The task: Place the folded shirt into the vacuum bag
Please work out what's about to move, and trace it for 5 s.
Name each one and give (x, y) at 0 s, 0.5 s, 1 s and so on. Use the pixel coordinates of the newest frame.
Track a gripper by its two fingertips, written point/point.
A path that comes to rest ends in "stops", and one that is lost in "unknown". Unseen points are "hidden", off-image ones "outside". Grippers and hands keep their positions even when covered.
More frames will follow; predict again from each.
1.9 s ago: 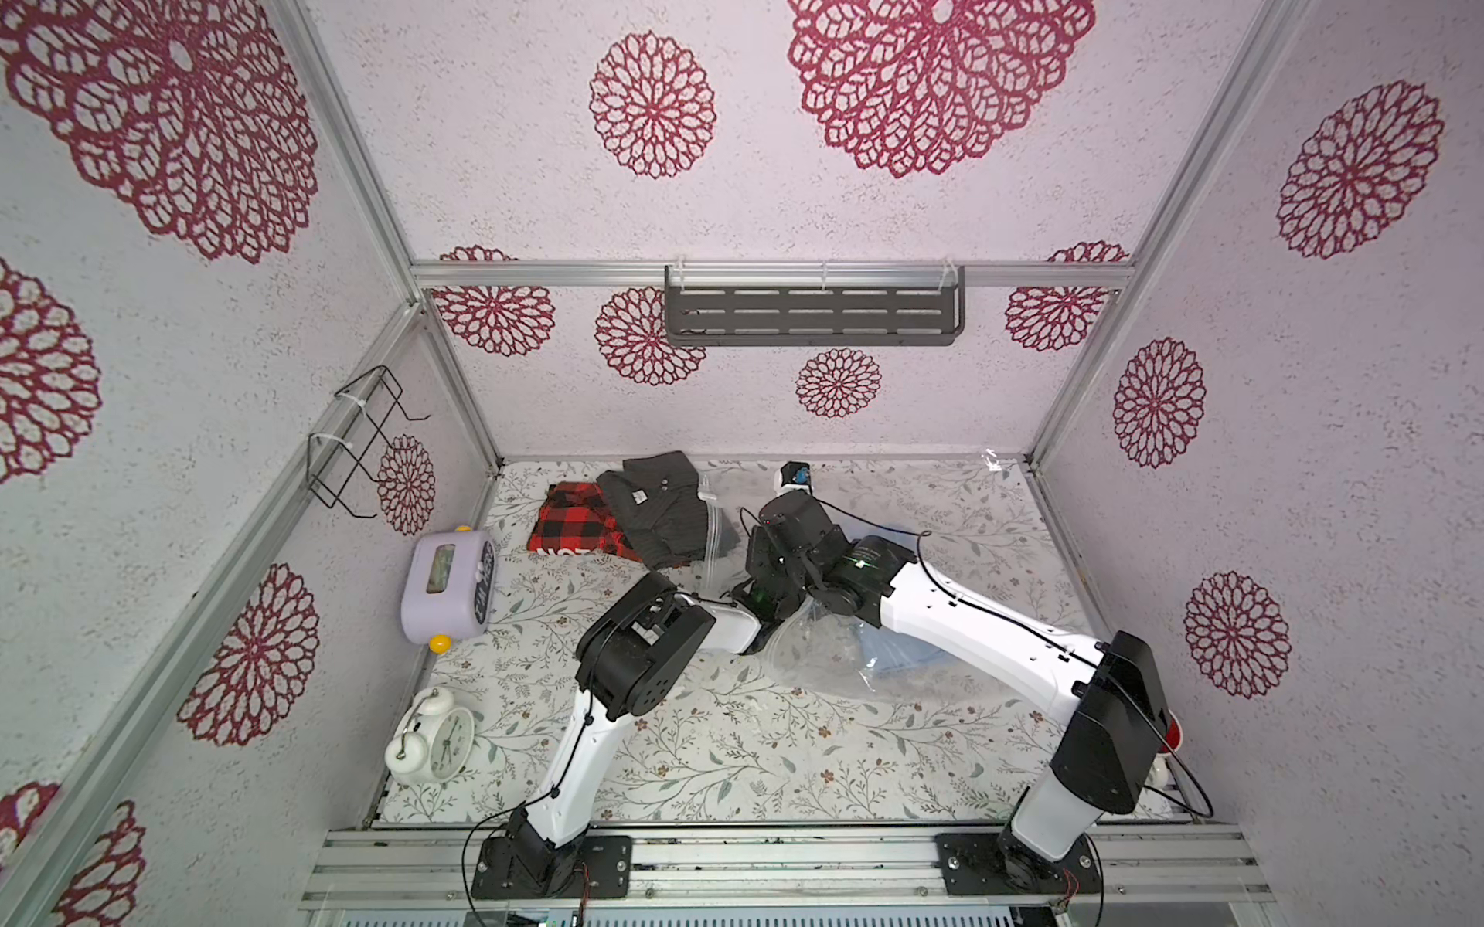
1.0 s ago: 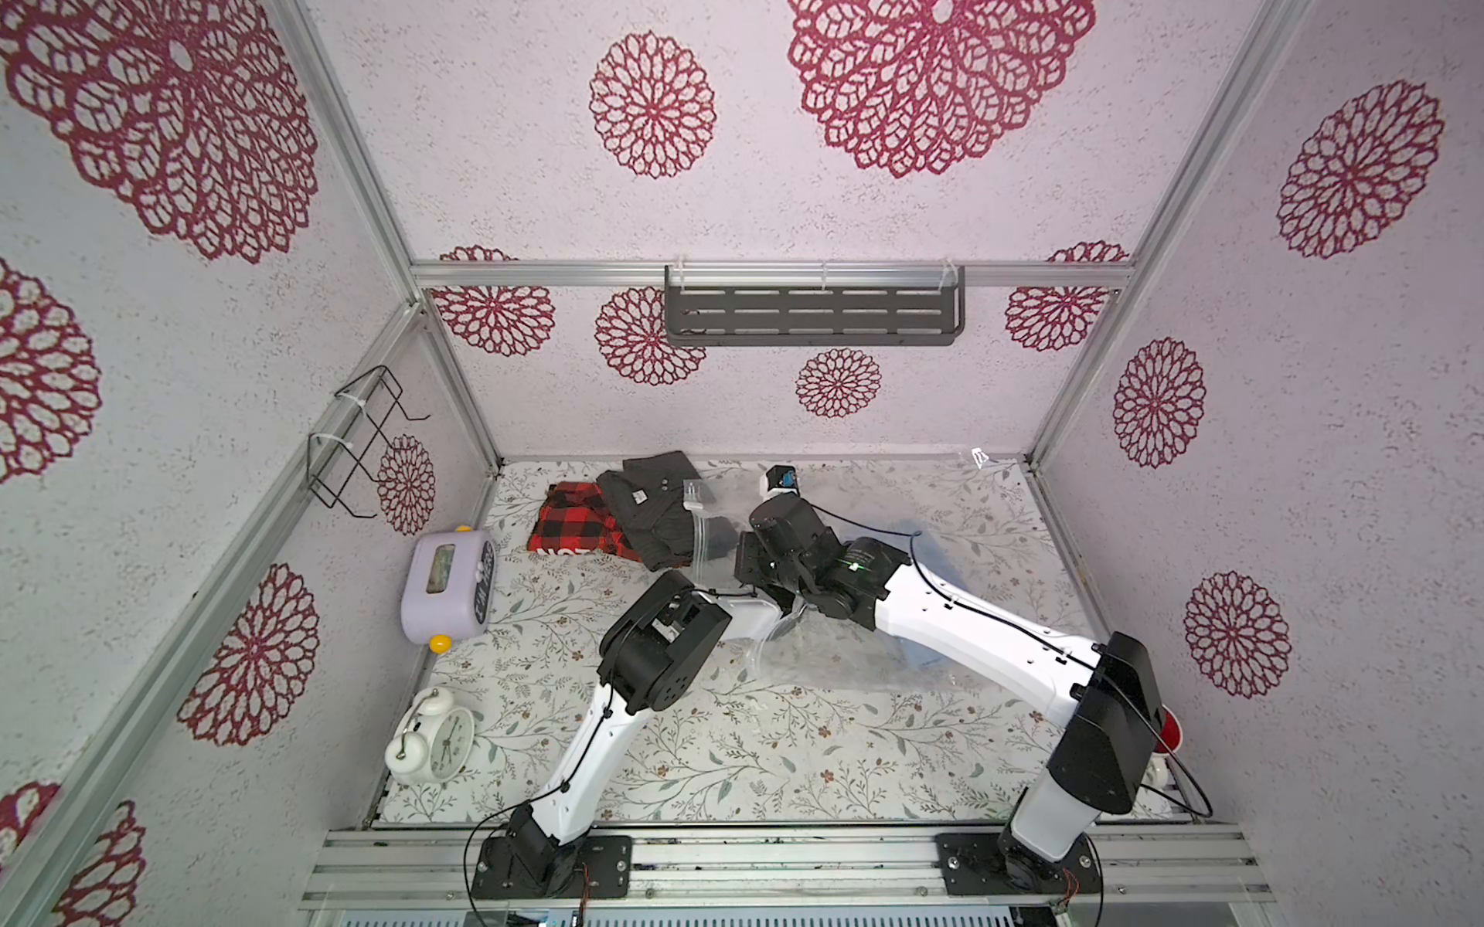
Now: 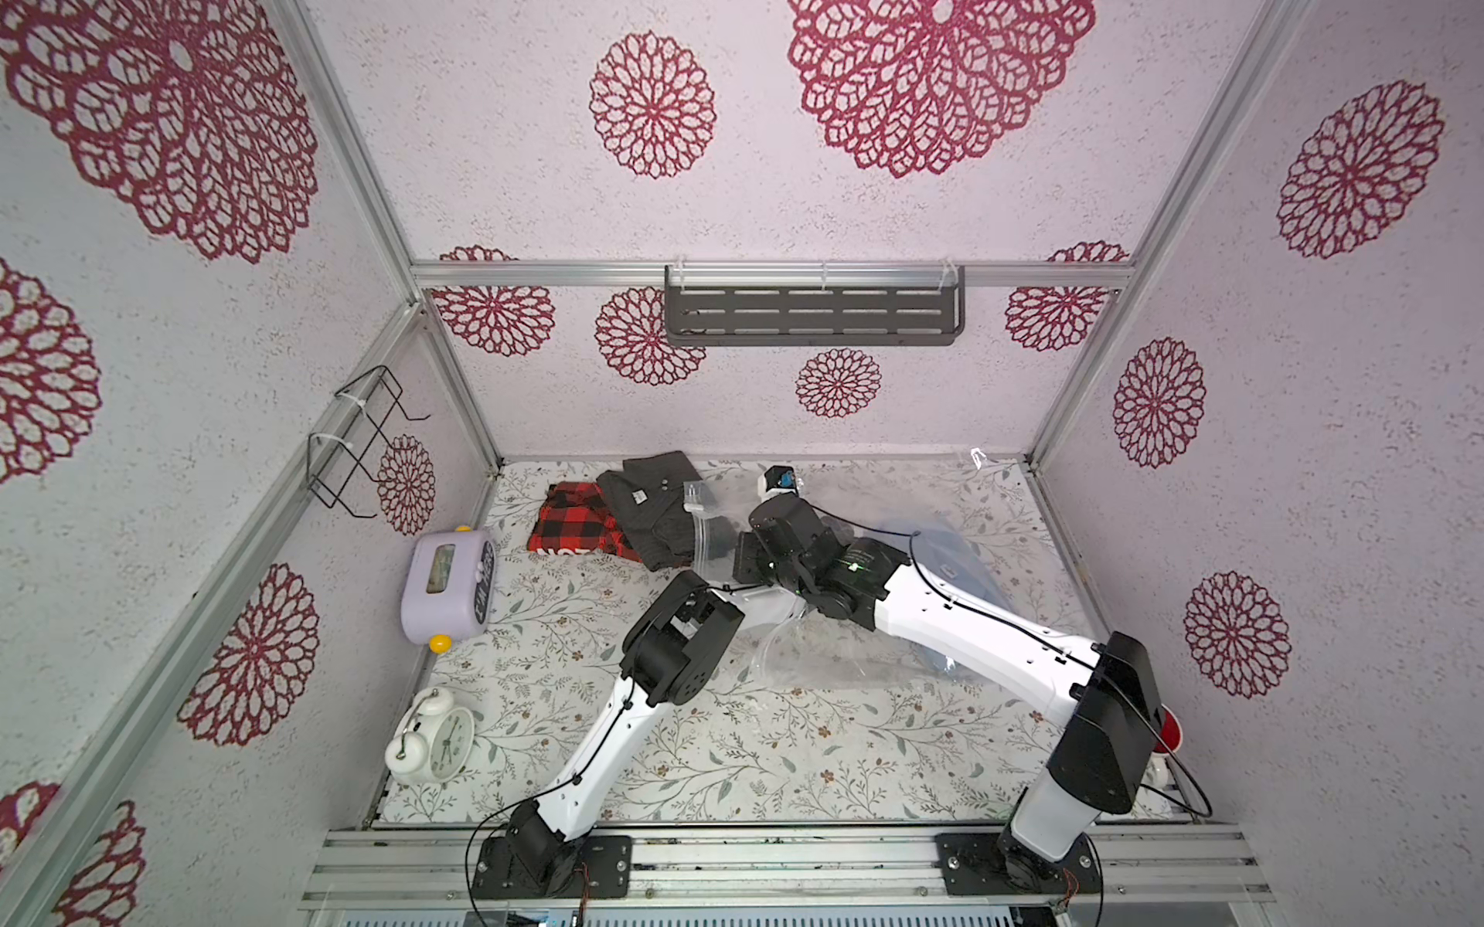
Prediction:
dark grey folded shirt: (665, 510) (665, 510) (665, 510) (665, 510) (665, 510) (665, 510) (665, 510) (665, 510) (663, 510) (662, 510) (634, 518)
robot's left gripper: (896, 589)/(916, 564) (887, 592)/(896, 582) (907, 576)/(912, 568) (873, 605)/(888, 582) (830, 634)/(847, 609) (807, 633)/(824, 610) (754, 638)/(776, 616) (654, 591)/(684, 562) (578, 559)/(604, 525) (566, 549)/(578, 534) (524, 539)/(534, 526)
robot's right gripper: (743, 544)/(745, 544) (742, 544)/(743, 544) (741, 549)/(742, 549) (751, 552)/(752, 552) (748, 549)/(749, 549) (763, 547)/(764, 547) (801, 549)/(802, 549) (830, 513)/(831, 513) (838, 501)/(839, 500) (855, 510)/(857, 510) (848, 511)/(850, 511)

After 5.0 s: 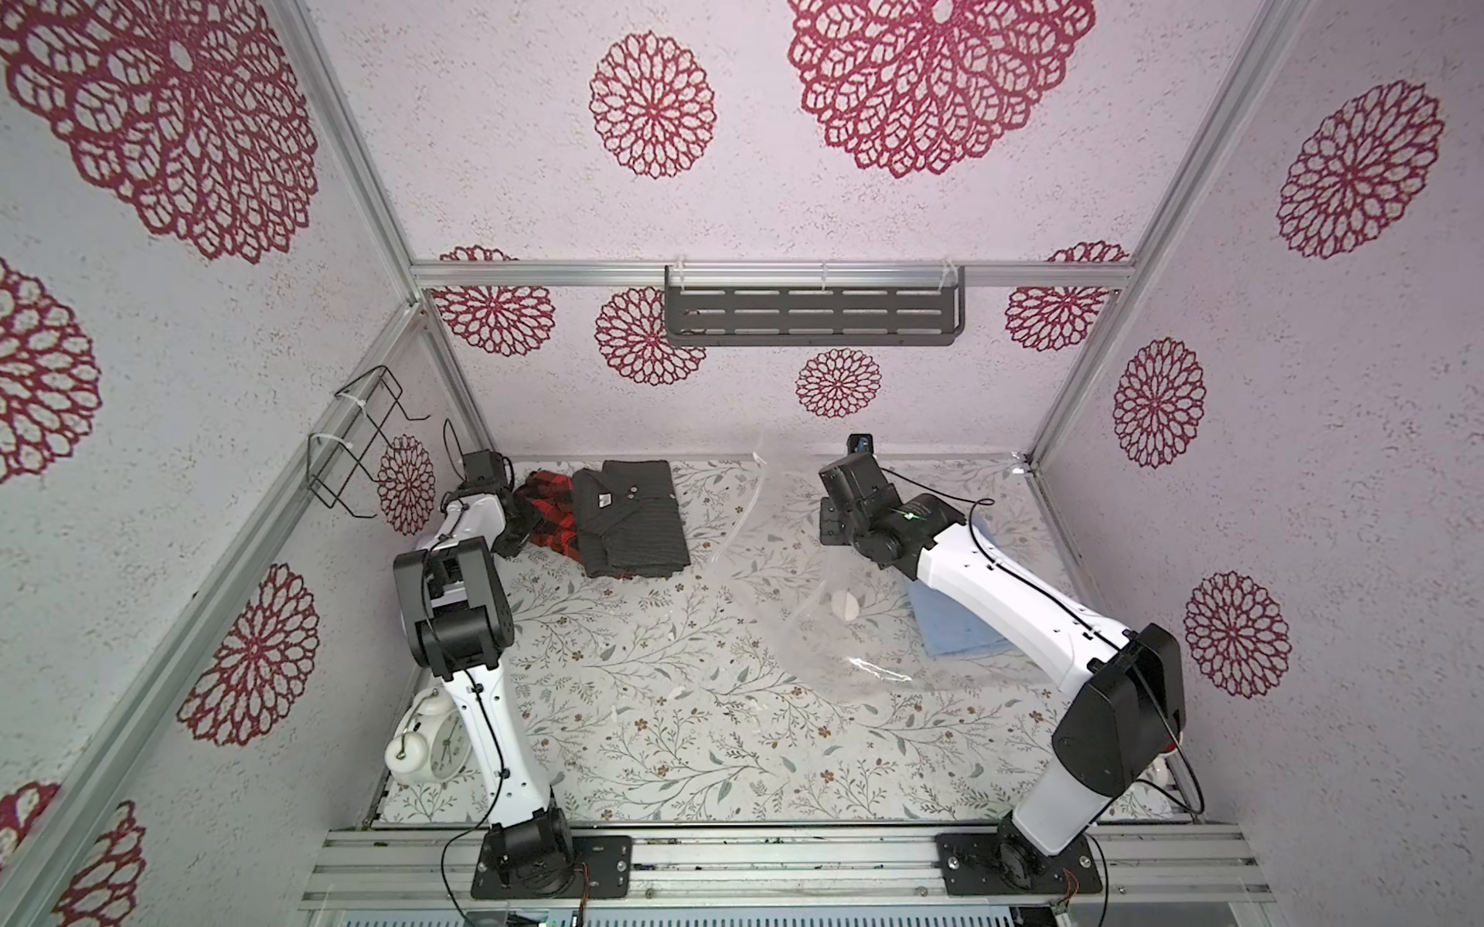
dark grey folded shirt: (631, 519) (631, 519) (631, 519) (631, 519) (631, 519) (632, 518) (635, 517) (641, 539) (640, 578) stops
red and black plaid shirt: (563, 514) (558, 514) (556, 514) (556, 514) (556, 514) (558, 517) (561, 521) (569, 546) (564, 555) stops
robot's left gripper: (520, 542)/(534, 525) (539, 532)/(574, 505) (572, 553)/(610, 534) (582, 577)/(612, 545) (600, 578)/(620, 551) (594, 567)/(608, 548) (609, 551)/(614, 545) (626, 566)/(631, 560) (608, 629)/(616, 618) (589, 603)/(618, 573) (674, 573)/(700, 554)
robot's right gripper: (846, 511)/(848, 511) (788, 543)/(790, 543) (790, 544)/(791, 544) (793, 544)/(794, 544) (793, 544)/(794, 544) (791, 544)/(792, 544) (790, 544)/(791, 544) (797, 544)/(798, 544) (803, 544)/(804, 544) (782, 553)/(783, 552) (765, 564)/(766, 564)

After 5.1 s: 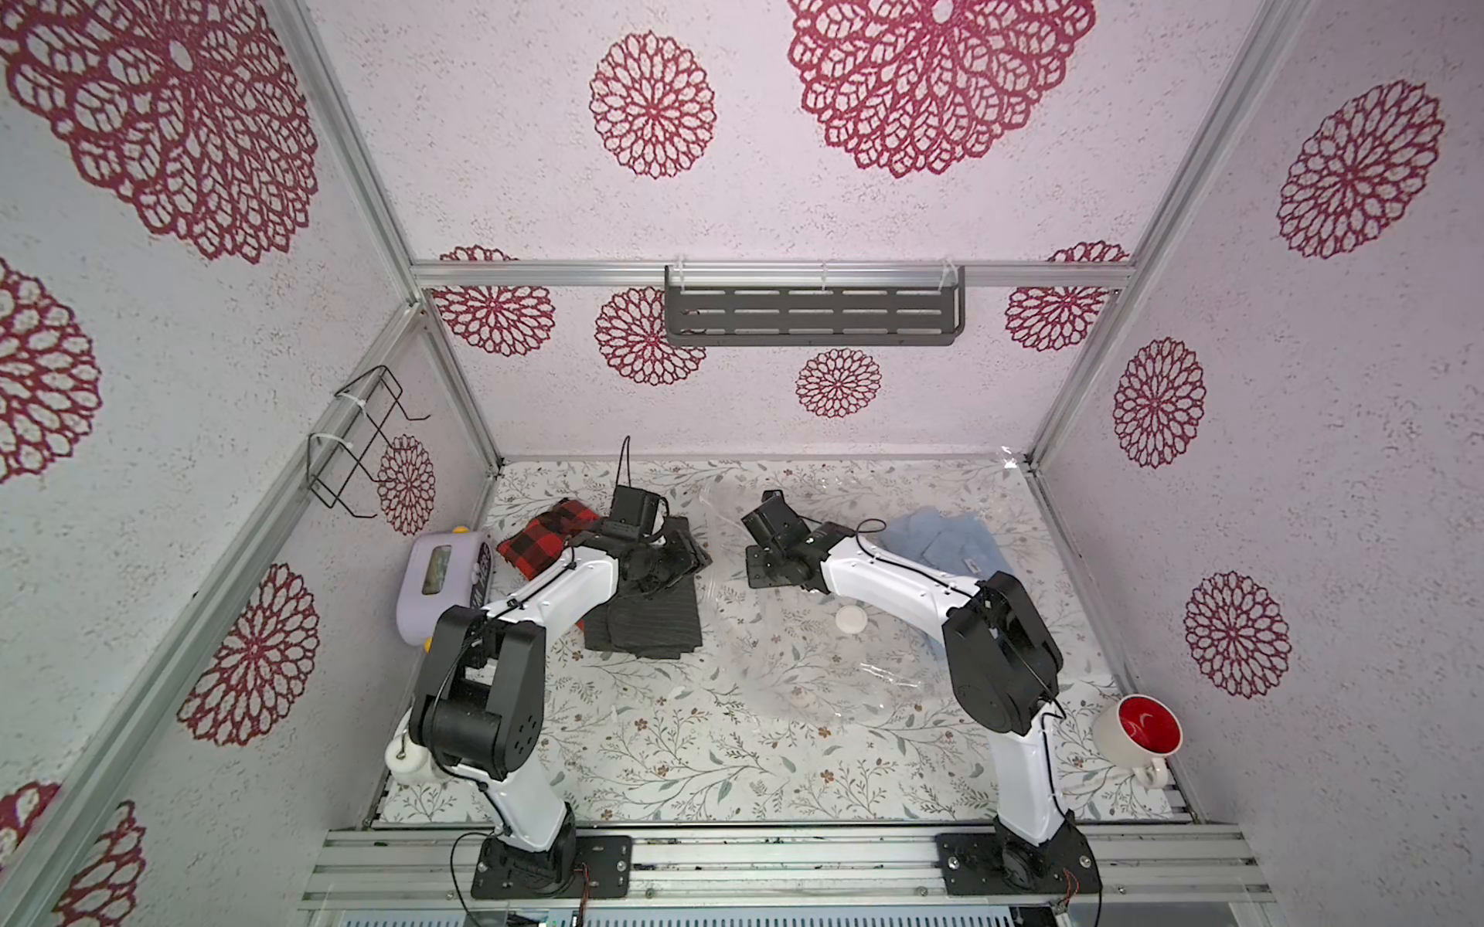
robot's left gripper: (686, 580)/(711, 560) (688, 575)/(721, 552) (704, 539)/(708, 535) (702, 513)/(717, 500) (650, 524)/(682, 500) (640, 500)/(676, 492) (645, 529)/(684, 530) (658, 530)/(679, 533) (665, 534)/(672, 534) (653, 530)/(659, 529) (676, 530)/(681, 528)

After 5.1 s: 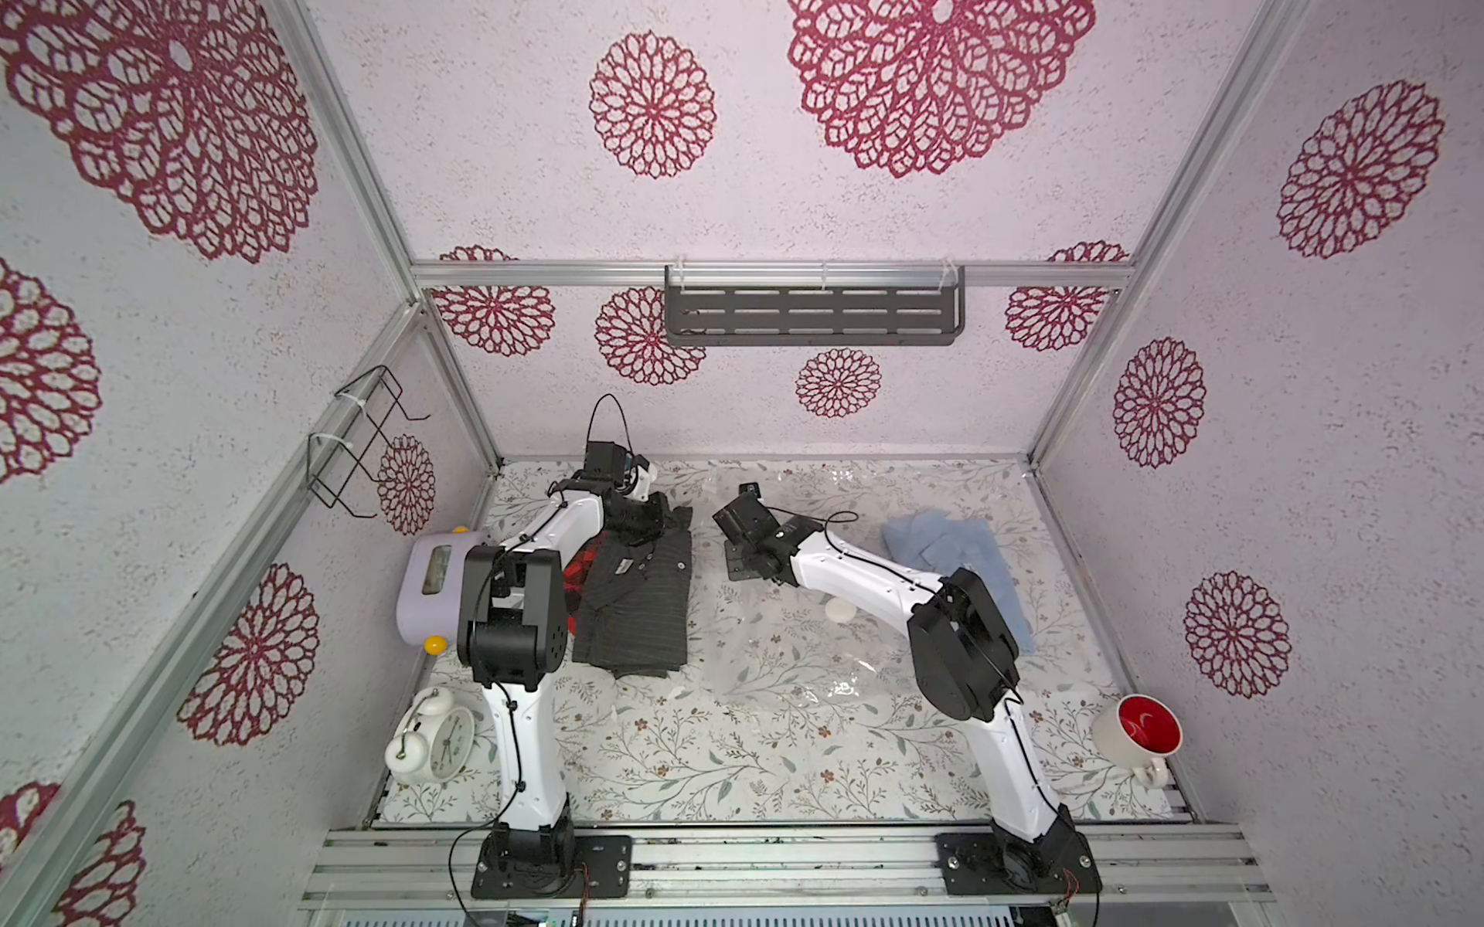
robot's left gripper: (677, 529)/(682, 527) (691, 521)/(695, 519) (703, 534)/(707, 531) (702, 544)/(706, 541) (699, 534)/(704, 532) (702, 538)/(706, 535) (655, 545)/(699, 522) (617, 608)/(667, 581) (631, 698)/(674, 662) (655, 681)/(680, 655) (670, 667)/(672, 664)
robot's right gripper: (750, 555)/(751, 555) (742, 562)/(743, 562) (743, 562)/(744, 562) (743, 561)/(744, 561) (733, 572)/(734, 572) (732, 577)/(733, 577) (734, 576)/(735, 575) (736, 574)/(737, 574) (731, 575)/(732, 575) (721, 584)/(722, 583) (722, 585)/(723, 585)

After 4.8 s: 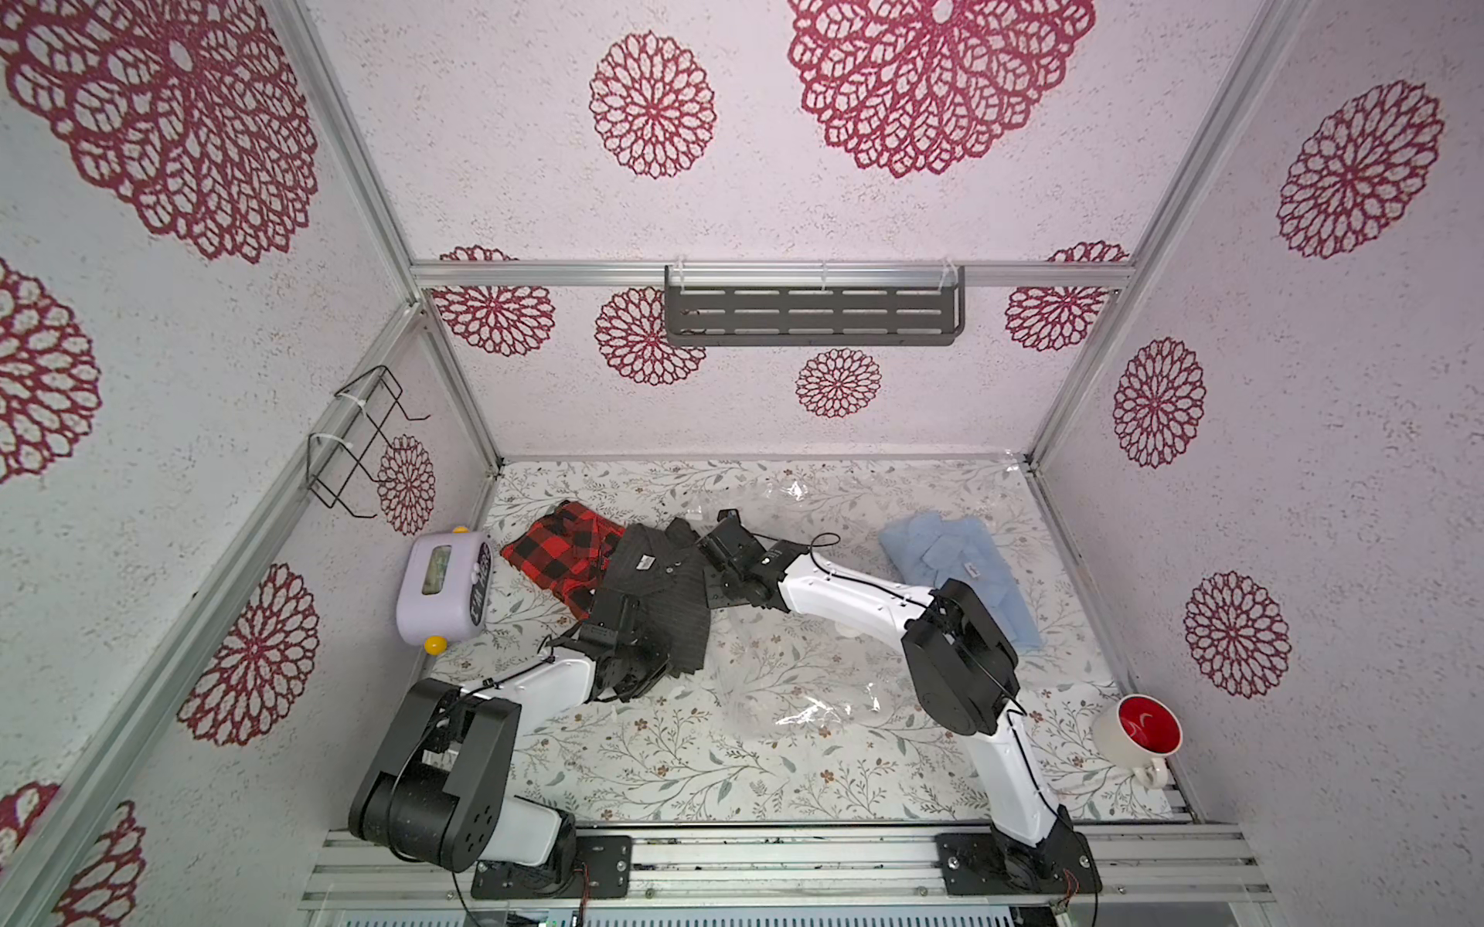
dark grey folded shirt: (652, 598) (660, 591) (673, 594) (693, 603) (707, 614) (707, 619) (710, 619) (716, 614) (744, 610) (774, 610) (788, 608)
robot's left gripper: (667, 670)/(674, 663) (677, 648)/(679, 646) (701, 640)/(702, 638) (737, 657)/(739, 656) (729, 675)/(757, 655) (633, 663)/(668, 631) (655, 652)/(683, 623) (681, 637)/(684, 634) (714, 610)/(717, 608) (744, 615)/(747, 613) (751, 618)/(758, 612)

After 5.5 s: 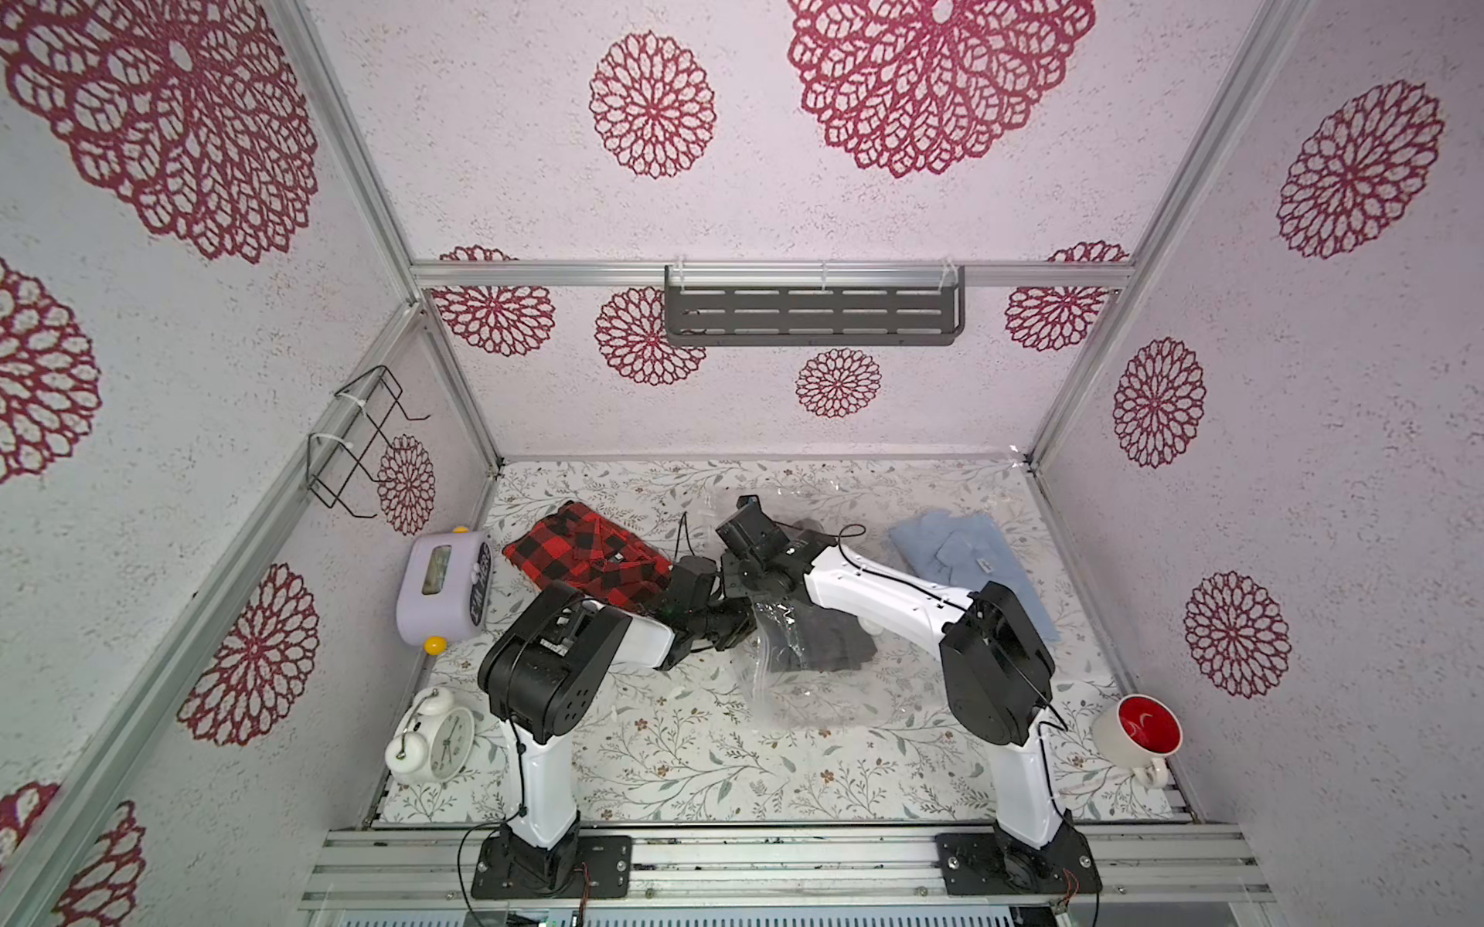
dark grey folded shirt: (802, 607) (807, 607) (807, 607) (812, 602) (823, 600) (824, 600) (826, 600) (826, 600) (831, 597) stops
robot's left gripper: (769, 616)/(773, 612) (772, 615)/(775, 612) (768, 616)/(772, 613) (780, 602)/(783, 599) (794, 602)/(802, 593) (775, 614)/(794, 598) (751, 612)/(782, 592) (678, 605)/(720, 578) (708, 616)/(742, 591) (737, 596)/(753, 585) (720, 602)/(748, 585)
robot's right gripper: (738, 573)/(739, 573) (746, 568)/(747, 568) (746, 557)/(748, 557) (752, 546)/(753, 546) (755, 551)/(757, 551) (755, 548)/(756, 548) (753, 541)/(754, 541) (764, 535)/(765, 535) (791, 518)/(792, 518) (803, 513)/(805, 513) (812, 505)/(814, 505)

